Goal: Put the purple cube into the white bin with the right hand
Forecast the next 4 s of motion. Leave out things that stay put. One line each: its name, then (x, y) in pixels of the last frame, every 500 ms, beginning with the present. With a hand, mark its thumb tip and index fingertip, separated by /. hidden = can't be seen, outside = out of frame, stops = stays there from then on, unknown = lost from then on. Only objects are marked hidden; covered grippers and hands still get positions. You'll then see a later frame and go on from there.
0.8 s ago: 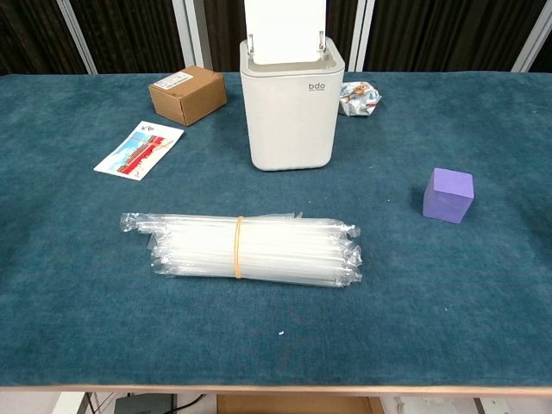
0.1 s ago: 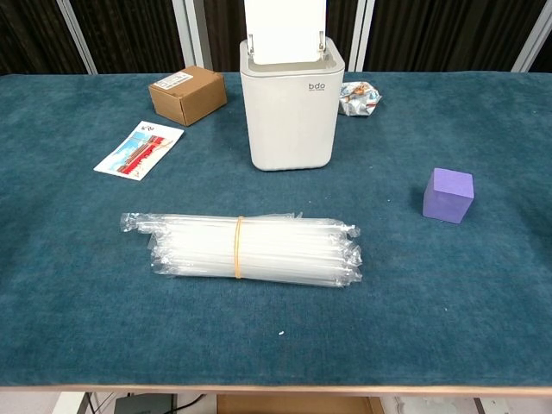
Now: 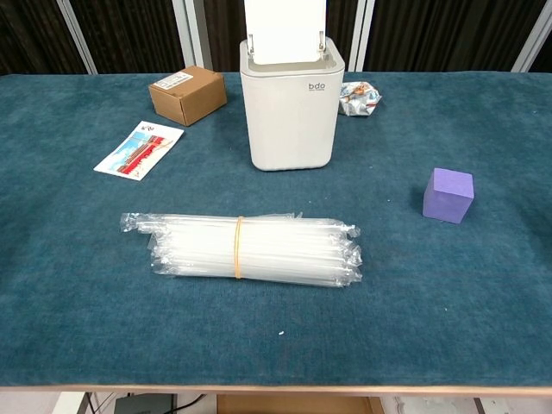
purple cube: (448, 195) (448, 195) (448, 195) (444, 186) (464, 63) (362, 18) (276, 31) hidden hidden
right robot hand: outside outside (464, 213)/(442, 162) (441, 196)/(438, 159) (454, 70)/(458, 32) (352, 19)/(356, 0) (272, 36)/(272, 19) (281, 63)/(277, 24) outside

